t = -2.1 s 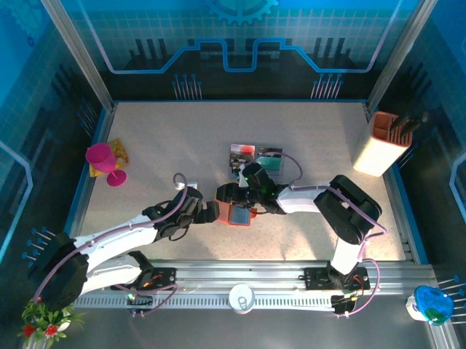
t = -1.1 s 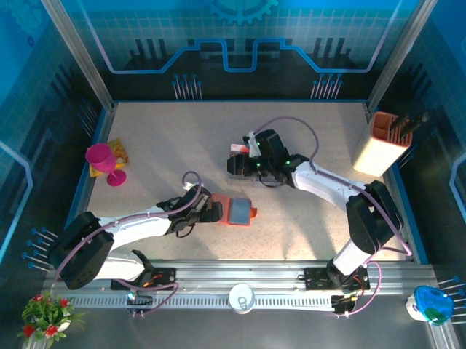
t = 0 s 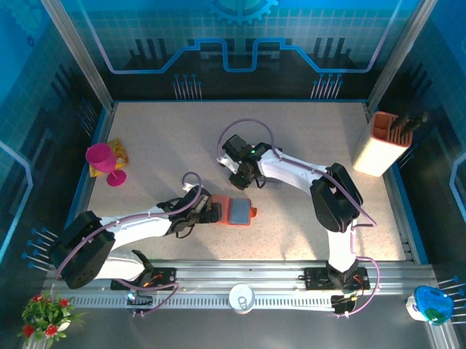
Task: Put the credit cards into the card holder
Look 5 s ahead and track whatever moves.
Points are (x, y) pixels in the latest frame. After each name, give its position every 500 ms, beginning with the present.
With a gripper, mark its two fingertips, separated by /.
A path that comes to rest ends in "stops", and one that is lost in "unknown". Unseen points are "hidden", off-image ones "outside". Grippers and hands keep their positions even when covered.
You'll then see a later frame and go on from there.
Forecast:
robot's left gripper: (192, 211)/(216, 210) (192, 211)/(216, 210) (192, 211)/(216, 210) (191, 211)/(216, 210) (192, 210)/(216, 209) (191, 210)/(215, 209) (195, 200)/(220, 200) (194, 203)/(219, 204) (188, 210)/(213, 211) stops
robot's right gripper: (239, 183)/(244, 176) (238, 182)/(241, 177) (238, 181)/(240, 178) (238, 179)/(238, 178) (239, 180)/(240, 178) (238, 179)/(239, 179) (235, 170)/(235, 170) (241, 187)/(241, 186) (243, 200)/(243, 200) (239, 198)/(239, 198) (239, 201)/(239, 201)

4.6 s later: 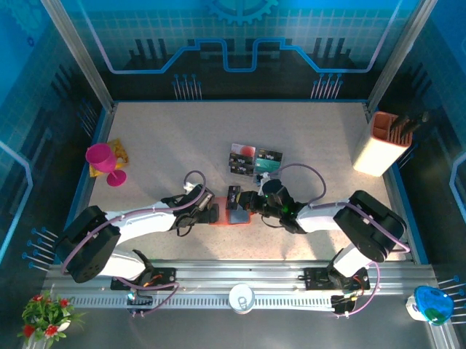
black VIP credit card: (233, 198) (233, 200) (232, 203) (231, 206) (230, 210) (229, 211) (228, 212) (227, 213) (223, 213) (221, 213) (219, 213)
robot's left gripper: (187, 211)/(212, 211) (187, 211)/(212, 211) (187, 211)/(212, 212) (187, 211)/(212, 211) (187, 211)/(212, 211) (187, 211)/(212, 211) (185, 209)/(211, 208) (178, 215)/(203, 211) stops
robot's right gripper: (239, 198)/(239, 198) (239, 201)/(239, 201) (237, 203)/(238, 203) (237, 207)/(237, 207) (236, 211)/(236, 211) (232, 212)/(233, 212) (231, 207)/(237, 208) (229, 206)/(230, 206) (227, 211)/(227, 211) (221, 209)/(221, 209) (224, 206)/(225, 206)

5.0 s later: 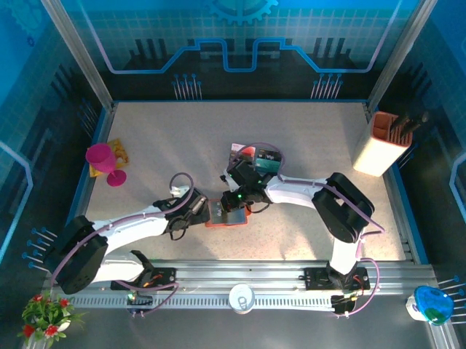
robot's left gripper: (176, 216)/(202, 211) (175, 218)/(200, 213) (175, 218)/(200, 213) (176, 214)/(201, 208) (179, 204)/(204, 199) (186, 202)/(212, 199) (197, 201)/(223, 200) (206, 204)/(232, 205) (208, 205)/(234, 206) (208, 208)/(233, 209) (206, 211)/(230, 213)
robot's right gripper: (224, 206)/(225, 206) (224, 209)/(224, 209) (220, 211)/(220, 211) (225, 207)/(232, 205) (243, 208)/(255, 206) (251, 208)/(253, 207) (255, 207)/(263, 206) (256, 190)/(257, 190) (247, 202)/(247, 202) (244, 207)/(245, 207) (240, 208)/(241, 208)

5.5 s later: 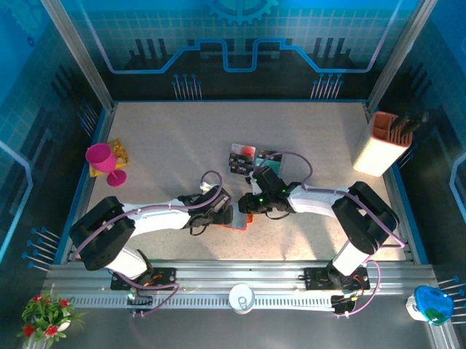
robot's left gripper: (205, 212)/(227, 214) (205, 212)/(226, 214) (205, 212)/(226, 214) (193, 206)/(219, 206) (184, 207)/(210, 204) stops
robot's right gripper: (240, 208)/(245, 208) (239, 209)/(245, 209) (234, 207)/(241, 208) (225, 201)/(234, 202) (214, 200)/(224, 201) (212, 200)/(221, 203) (214, 195)/(222, 198) (241, 179)/(251, 177) (260, 187)/(267, 181) (262, 185)/(266, 181) (264, 184)/(264, 183)

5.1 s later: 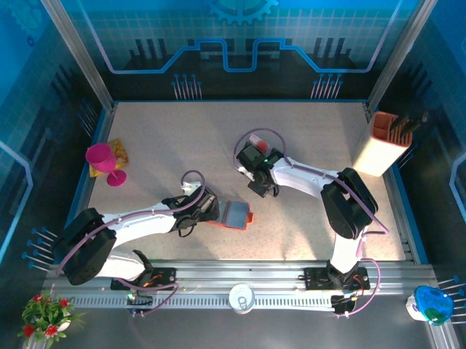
blue credit card: hidden hidden (269, 187) (277, 192) (274, 193) (264, 196) (252, 200) (243, 202) (238, 204) (236, 206) (235, 209)
robot's left gripper: (187, 210)/(212, 207) (189, 205)/(214, 202) (202, 199)/(227, 197) (206, 207)/(231, 208) (213, 212)/(239, 213) (205, 206)/(231, 205) (196, 206)/(222, 206) (190, 213)/(215, 213) stops
robot's right gripper: (264, 183)/(264, 183) (260, 172)/(261, 172) (275, 184)/(275, 184) (281, 192)/(281, 192) (279, 192)/(279, 192) (268, 195)/(269, 195) (258, 199)/(258, 199) (247, 202)/(247, 202) (242, 203)/(242, 203) (241, 205)/(241, 205) (240, 208)/(240, 208)

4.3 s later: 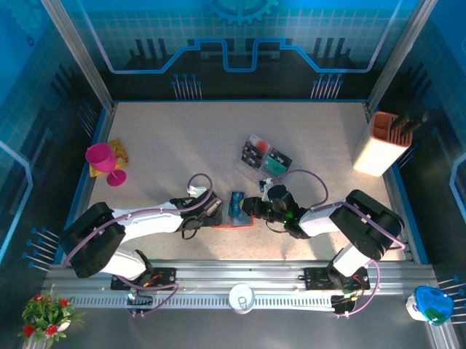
blue credit card: (237, 204) (236, 208) (235, 211) (233, 212) (230, 213) (228, 214) (226, 214) (223, 214) stops
robot's left gripper: (189, 215)/(215, 215) (188, 216)/(214, 215) (188, 216)/(214, 215) (188, 216)/(214, 215) (188, 216)/(214, 215) (188, 216)/(213, 215) (182, 212)/(208, 208) (182, 215)/(207, 212) (182, 215)/(207, 211) (178, 215)/(204, 210) (178, 218)/(203, 213)
robot's right gripper: (242, 204)/(242, 204) (240, 207)/(240, 207) (240, 210)/(240, 210) (239, 212)/(240, 212) (238, 213)/(238, 213) (232, 213)/(236, 214) (233, 205)/(235, 205) (232, 213)/(232, 213) (224, 214)/(224, 213) (227, 208)/(227, 208) (228, 213)/(228, 212)

